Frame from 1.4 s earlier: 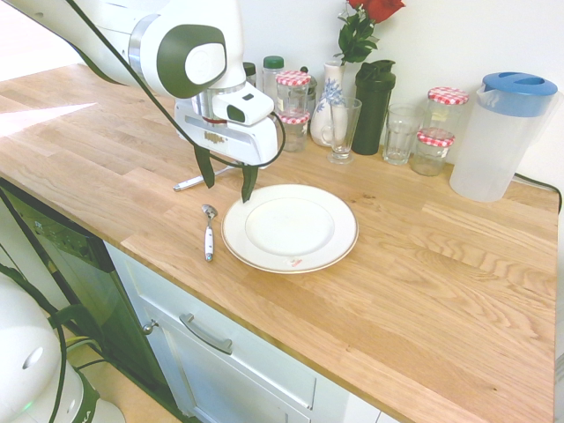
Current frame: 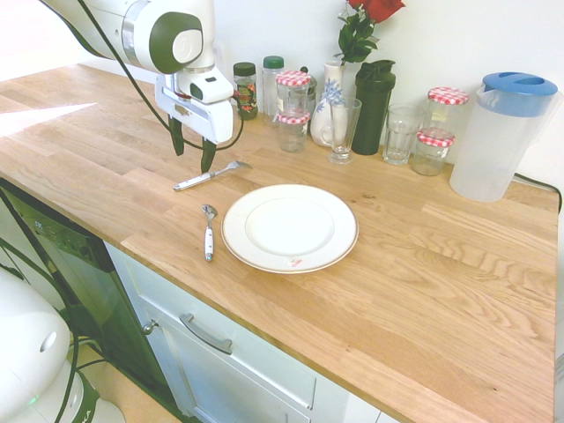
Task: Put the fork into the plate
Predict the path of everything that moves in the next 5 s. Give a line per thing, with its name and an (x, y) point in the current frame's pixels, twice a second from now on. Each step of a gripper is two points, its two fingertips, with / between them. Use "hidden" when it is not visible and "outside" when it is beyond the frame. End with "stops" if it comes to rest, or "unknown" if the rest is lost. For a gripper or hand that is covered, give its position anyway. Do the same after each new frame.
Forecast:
fork with white handle: (211, 175) (211, 175) (211, 175) (211, 175) (212, 176) (214, 175) (224, 173) (240, 189) (249, 202) (259, 215) (263, 221)
gripper: (205, 169)/(182, 153) (200, 182)/(180, 166) (202, 188)/(185, 172) (204, 187)/(190, 175) (203, 185)/(196, 179) (201, 182)/(201, 181) (210, 179)/(210, 179) (223, 198)/(223, 198) (242, 217)/(242, 216) (242, 226)/(242, 225) (245, 229)/(245, 228)

